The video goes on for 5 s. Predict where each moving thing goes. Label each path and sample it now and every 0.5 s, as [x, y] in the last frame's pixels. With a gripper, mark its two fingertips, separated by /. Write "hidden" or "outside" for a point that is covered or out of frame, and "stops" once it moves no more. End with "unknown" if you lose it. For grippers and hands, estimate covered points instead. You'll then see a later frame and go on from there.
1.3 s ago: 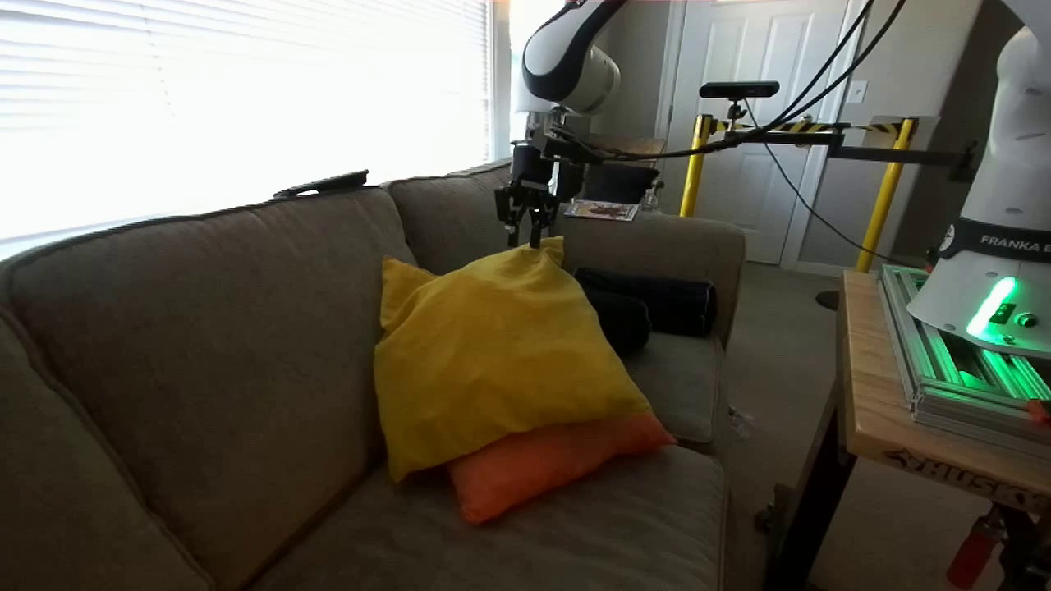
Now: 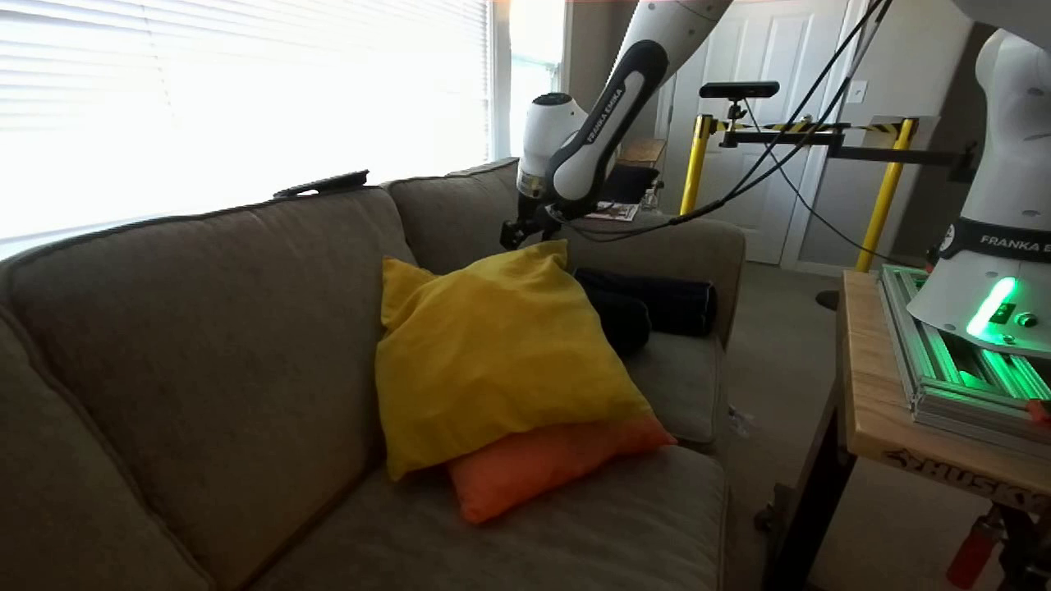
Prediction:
gripper: [543, 247]/[513, 258] [538, 264]/[508, 275] [526, 278]/[506, 285] [509, 277]/[505, 278] [497, 251]/[497, 252] [478, 185]/[478, 185] [482, 181]/[472, 181] [500, 229]/[471, 230] [513, 255]/[479, 262] [522, 275]/[491, 285] [508, 280]/[492, 285]

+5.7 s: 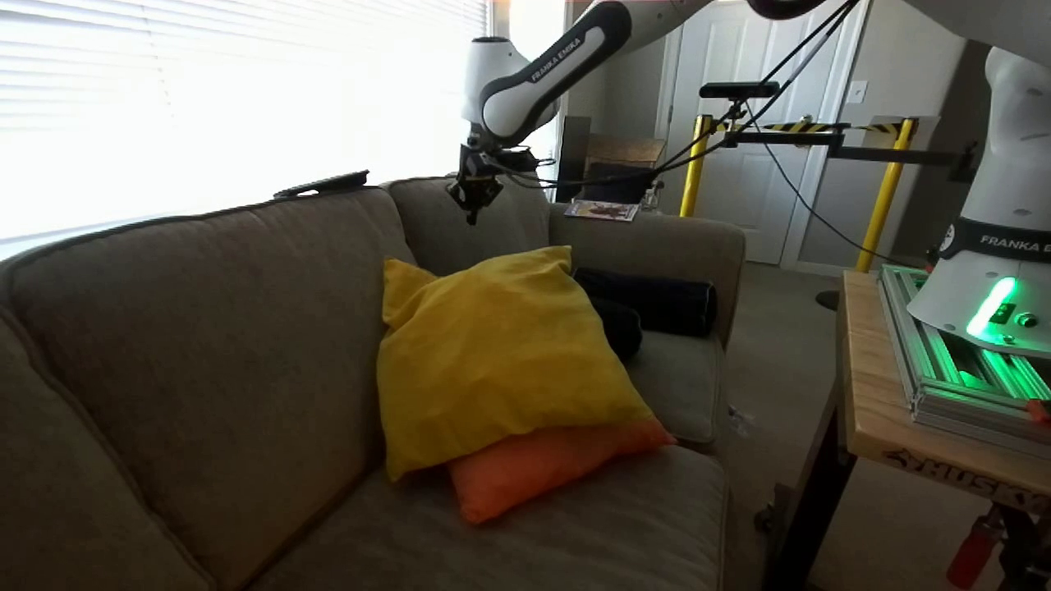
dark navy bolster pillow: [552, 317] [552, 317] [552, 317] [550, 317] [548, 317] [546, 317] [543, 315] [535, 308] [520, 297] [501, 269] [481, 226]
gripper: [472, 223]/[472, 223] [502, 233]/[485, 237] [529, 264]/[498, 274] [512, 279]/[480, 285] [510, 287]/[483, 292] [505, 295]/[494, 297] [501, 299]/[501, 299] [486, 287]/[486, 287] [469, 247]/[469, 247] [470, 206]/[470, 206] [465, 148]/[465, 148]

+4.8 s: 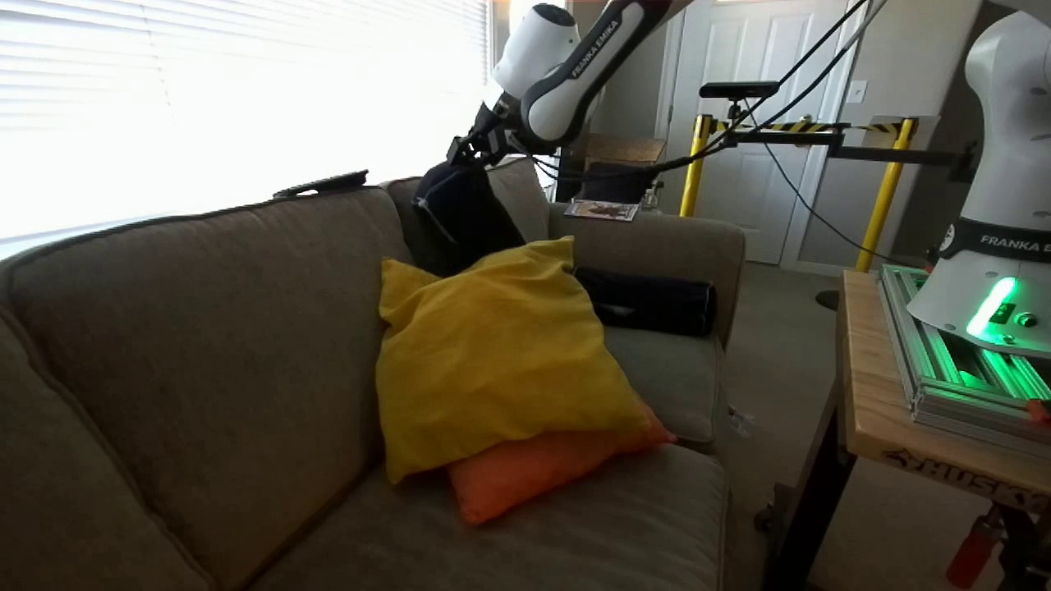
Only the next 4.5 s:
dark navy bolster pillow: [489, 245] [469, 197] [453, 218] [436, 245] [432, 259] stops
gripper: [468, 174]/[468, 174] [454, 114]/[454, 114] [411, 130]/[411, 130] [411, 202]/[411, 202] [410, 224]/[404, 226] [417, 217]/[394, 223] [420, 196]/[389, 198] [458, 129]/[424, 118] [532, 131]/[500, 121] [568, 148]/[538, 144]

